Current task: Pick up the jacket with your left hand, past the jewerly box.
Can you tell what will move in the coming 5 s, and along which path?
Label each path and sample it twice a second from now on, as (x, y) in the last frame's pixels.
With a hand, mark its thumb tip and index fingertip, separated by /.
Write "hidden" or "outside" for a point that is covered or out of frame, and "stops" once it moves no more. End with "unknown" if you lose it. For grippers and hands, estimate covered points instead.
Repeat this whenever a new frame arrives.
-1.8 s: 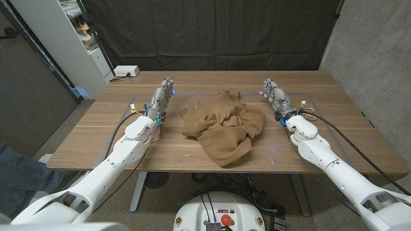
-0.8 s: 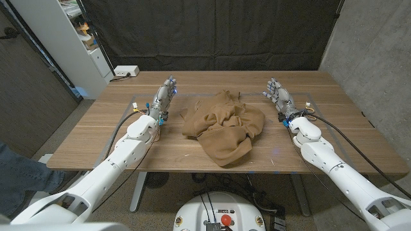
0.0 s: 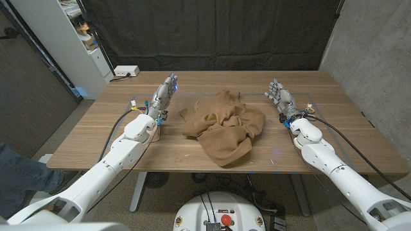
left robot hand: (176, 77)/(173, 74) (176, 73)/(173, 71) (176, 71)/(173, 69) (177, 69)/(173, 67) (179, 67)/(176, 66) (181, 65)/(178, 65) (184, 63)/(181, 63) (188, 63)/(185, 63) (191, 62)/(189, 62) (194, 66)/(194, 62) (197, 69)/(199, 62)

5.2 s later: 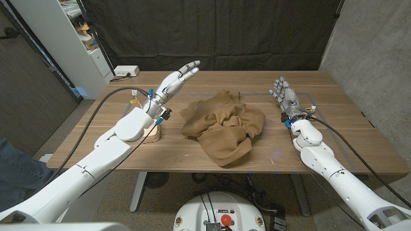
left robot hand: (198, 69)/(200, 62) (202, 70)/(202, 61) (205, 71)/(205, 61) (208, 72)/(208, 60) (214, 75)/(212, 62) (219, 78)/(217, 63) (224, 82)/(221, 65) (226, 86)/(224, 67) (229, 89)/(226, 69) (230, 94)/(227, 71) (231, 98)/(228, 73)

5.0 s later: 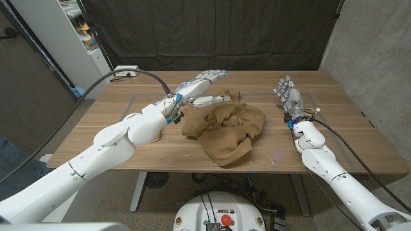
left robot hand: (231, 98)/(228, 73) (231, 102)/(229, 76) (231, 105)/(231, 78) (231, 109)/(232, 80) (232, 113)/(233, 83) (231, 116)/(233, 87) (230, 118)/(233, 89) (229, 119)/(232, 90) (228, 121)/(231, 94) (229, 124)/(232, 98) (229, 128)/(233, 102)

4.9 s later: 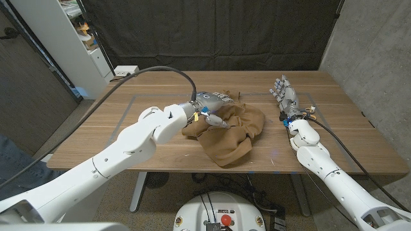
left robot hand: (229, 127)/(233, 101) (230, 130)/(233, 105) (230, 132)/(233, 109) (231, 134)/(234, 112) (231, 136)/(234, 115) (231, 138)/(234, 117) (231, 140)/(234, 120) (231, 141)/(234, 122) stops

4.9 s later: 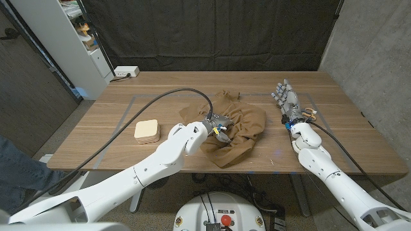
brown jacket: (225, 128) (224, 128) (224, 128) (223, 128) (221, 127) (218, 126) (217, 124) (217, 123) (218, 121) (218, 119) (218, 117)
left robot hand: (231, 142)/(234, 124) (231, 142)/(233, 125) (231, 142)/(232, 125) (230, 142)/(231, 126) (225, 135)/(227, 124) (221, 130)/(225, 122) (219, 124)/(223, 117) (219, 120)/(223, 113) (219, 116)/(223, 110) (218, 111)/(222, 105) (218, 107)/(222, 100)
right robot hand: (288, 85)/(285, 80) (288, 85)/(285, 80) (288, 85)/(285, 79) (288, 85)/(285, 79) (287, 85)/(284, 79) (287, 84)/(284, 78) (288, 83)/(285, 76) (290, 81)/(286, 76) (291, 80)/(288, 74) stops

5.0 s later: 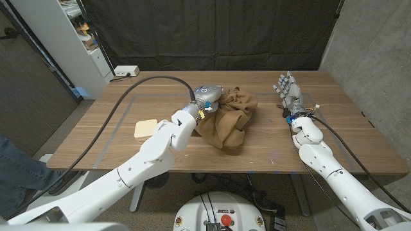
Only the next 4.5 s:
brown jacket: (218, 117) (219, 112) (219, 107) (219, 103) (219, 100) (219, 98) (220, 93) (221, 89) (222, 86) (222, 83)
left robot hand: (218, 107)/(222, 100) (217, 101)/(222, 94) (216, 95)/(221, 88) (215, 90)/(220, 82) (214, 86)/(220, 77) (214, 81)/(220, 73) (214, 74)/(221, 64) (215, 66)/(222, 56) (215, 60)/(222, 50) (215, 55)/(223, 45)

